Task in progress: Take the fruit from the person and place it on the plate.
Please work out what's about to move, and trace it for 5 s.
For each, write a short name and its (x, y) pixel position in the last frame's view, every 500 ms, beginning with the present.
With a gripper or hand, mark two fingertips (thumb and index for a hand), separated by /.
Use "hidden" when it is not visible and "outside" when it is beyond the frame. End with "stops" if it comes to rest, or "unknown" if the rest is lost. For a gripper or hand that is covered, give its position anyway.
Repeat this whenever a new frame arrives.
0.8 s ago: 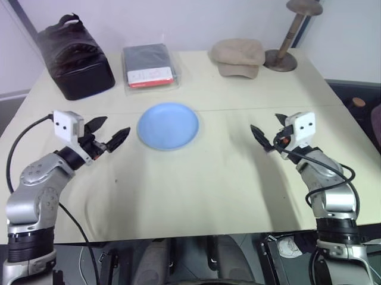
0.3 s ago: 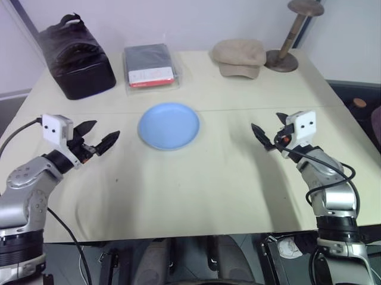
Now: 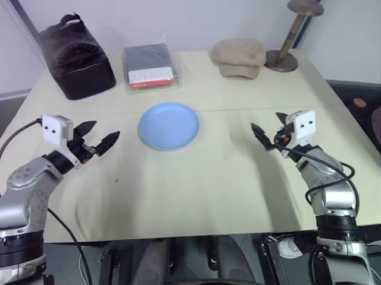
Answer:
yellow-orange fruit: hidden hidden hidden (177, 64) (171, 79) (170, 87) (172, 87) (169, 91) (165, 97) (170, 111) (174, 123)
left gripper: (97, 121)/(120, 131) (97, 121)/(120, 131) (96, 121)/(120, 131) (96, 121)/(120, 130) (98, 119)/(122, 129) (119, 107)/(140, 120) (156, 84)/(173, 102) (166, 78)/(184, 95) (164, 85)/(180, 99) (169, 101)/(184, 112) (175, 109)/(189, 121)
right gripper: (251, 123)/(275, 113) (249, 123)/(273, 113) (249, 123)/(273, 113) (249, 124)/(273, 114) (238, 130)/(258, 116) (230, 134)/(248, 117) (229, 134)/(248, 118) (230, 134)/(250, 119) (230, 133)/(251, 118) (232, 134)/(253, 120) (233, 135)/(255, 121)
human hand: outside outside outside (175, 51)/(178, 71) (169, 68)/(174, 84) (167, 77)/(173, 92) (169, 77)/(176, 92) (185, 83)/(193, 96) (276, 96)/(281, 104) outside outside

